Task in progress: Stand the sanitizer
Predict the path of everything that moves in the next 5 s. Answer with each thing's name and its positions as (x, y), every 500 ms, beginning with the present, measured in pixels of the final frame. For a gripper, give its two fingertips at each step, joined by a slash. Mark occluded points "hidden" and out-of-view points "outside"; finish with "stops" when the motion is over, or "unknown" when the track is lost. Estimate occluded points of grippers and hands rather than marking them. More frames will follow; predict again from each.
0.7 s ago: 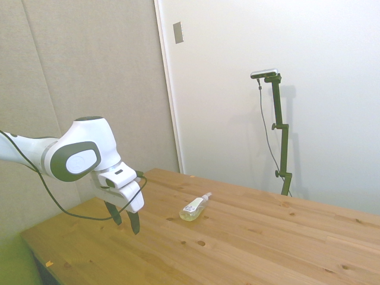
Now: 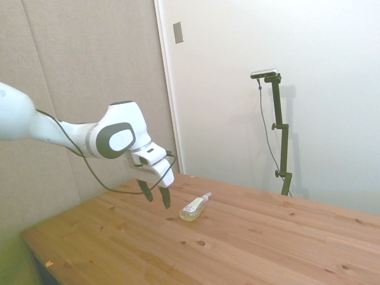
clear sanitizer pump bottle: (194, 208) (194, 208) (194, 208) (194, 208) (194, 208) (195, 208) (193, 208) (194, 200) (199, 192) (203, 187) (205, 186)
gripper: (166, 207)/(151, 200) (196, 191)/(182, 186) (209, 193)/(195, 188) (215, 199)/(201, 194) (216, 200)/(204, 195) (215, 200)/(209, 197) (212, 199)/(211, 198) (211, 182)/(210, 181) (210, 171)/(209, 170) (210, 166)/(209, 166) (208, 167)/(207, 166)

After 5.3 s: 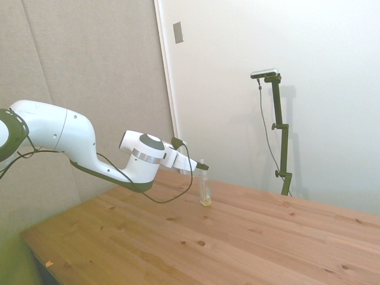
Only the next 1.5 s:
gripper: (206, 167)/(205, 167) (206, 172)/(204, 170) (207, 175)/(201, 170) (198, 178)/(188, 172)

